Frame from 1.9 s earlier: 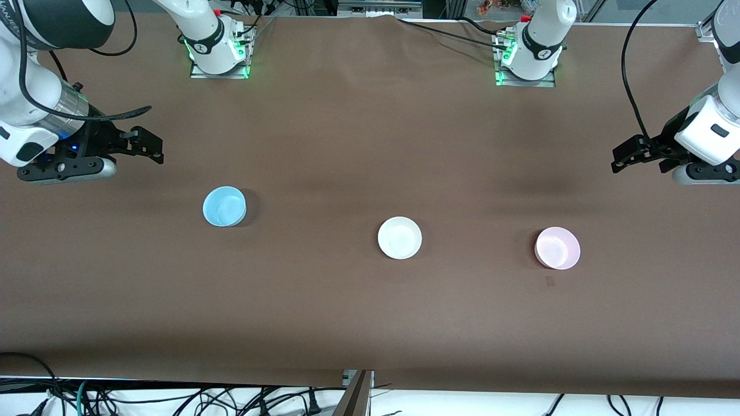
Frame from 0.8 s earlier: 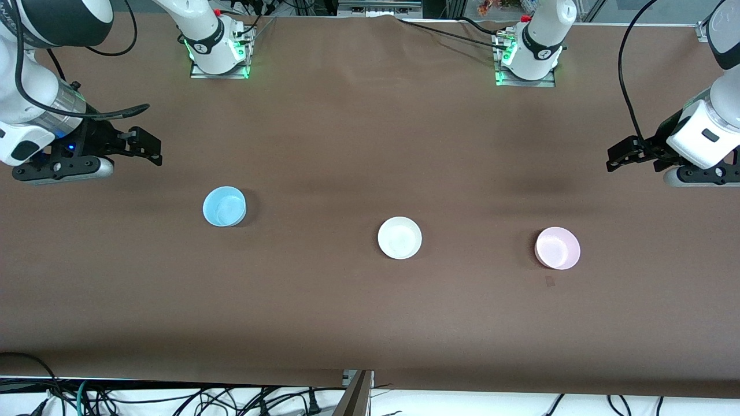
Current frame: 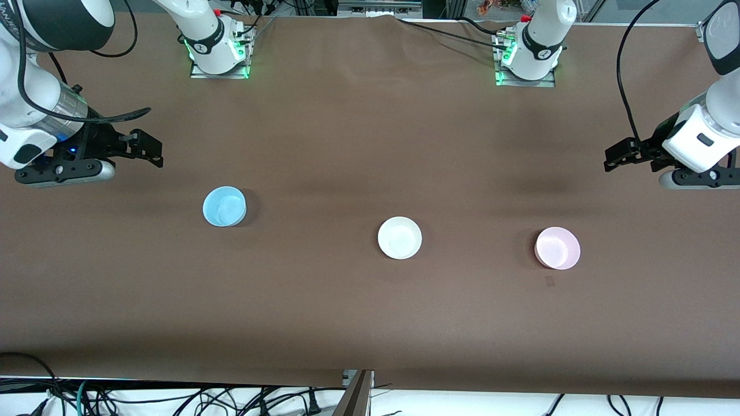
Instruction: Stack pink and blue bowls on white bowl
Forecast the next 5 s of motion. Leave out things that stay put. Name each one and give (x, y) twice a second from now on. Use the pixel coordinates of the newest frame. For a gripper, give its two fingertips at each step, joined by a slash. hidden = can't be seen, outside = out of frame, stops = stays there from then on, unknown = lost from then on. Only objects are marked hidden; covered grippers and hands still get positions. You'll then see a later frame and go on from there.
pink bowl: (557, 248) (557, 248) (557, 248) (557, 248) (557, 248) (557, 248) (560, 252) (544, 252) (494, 251) (443, 248) (418, 241)
robot's left gripper: (607, 167)/(650, 167) (599, 184)/(641, 185) (595, 237)/(634, 238) (567, 243)/(600, 247) (561, 250)/(584, 256) (573, 255)/(577, 256) (576, 259)/(577, 259) (570, 259)/(571, 260) (512, 251)/(513, 251) (461, 247)/(462, 247) (433, 234)/(434, 233)

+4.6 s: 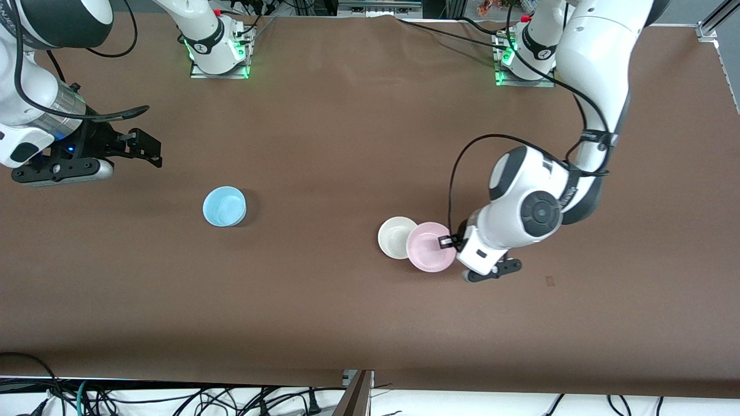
pink bowl: (431, 247) (414, 239) (403, 237) stops
robot's left gripper: (450, 242)/(451, 242) (430, 231)/(431, 231) (419, 235)/(420, 235) (418, 234)/(419, 234) (411, 235)/(426, 233) (452, 230)/(487, 222) (515, 211)/(556, 206) (555, 162)/(601, 168) (590, 150)/(637, 160) (588, 143)/(635, 153) (583, 145)/(629, 156)
robot's right gripper: (114, 169)/(158, 164) (115, 169)/(158, 164) (115, 169)/(159, 164) (114, 169)/(158, 164) (114, 169)/(158, 164) (117, 172)/(161, 167) (154, 212)/(189, 207) (173, 225)/(204, 222) (172, 213)/(203, 210) (183, 210)/(213, 206) (192, 209)/(217, 206)

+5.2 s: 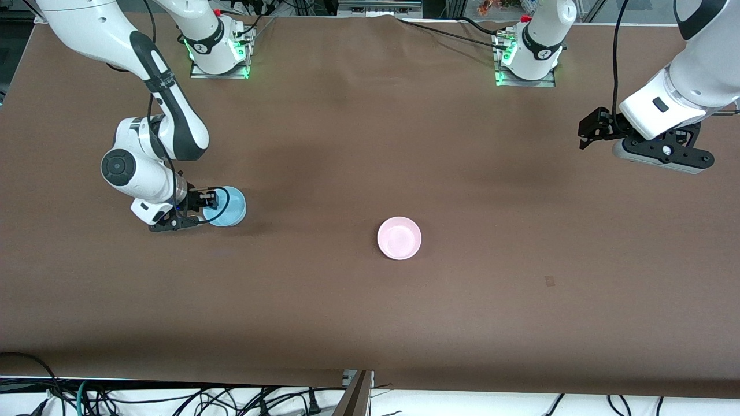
blue bowl: (224, 207) (229, 207) (263, 211) (318, 213) (374, 215) (394, 228) (399, 230) (399, 232) stops
robot's right gripper: (197, 209)/(214, 206) (208, 209)/(209, 209) (231, 211)/(232, 211) (321, 205)/(322, 205) (359, 206)/(359, 206) (377, 218)/(378, 219) (382, 220)/(383, 221) stops

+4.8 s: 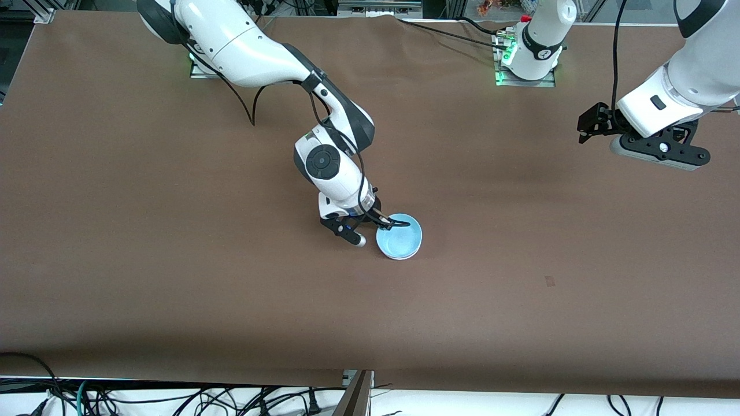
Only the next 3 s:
robot's right gripper: (383, 226)/(383, 226) (378, 225)/(389, 231) (367, 222)/(392, 237) (318, 215)/(348, 233) (229, 188)/(267, 202) (189, 179)/(230, 190) (143, 171)/(182, 178)

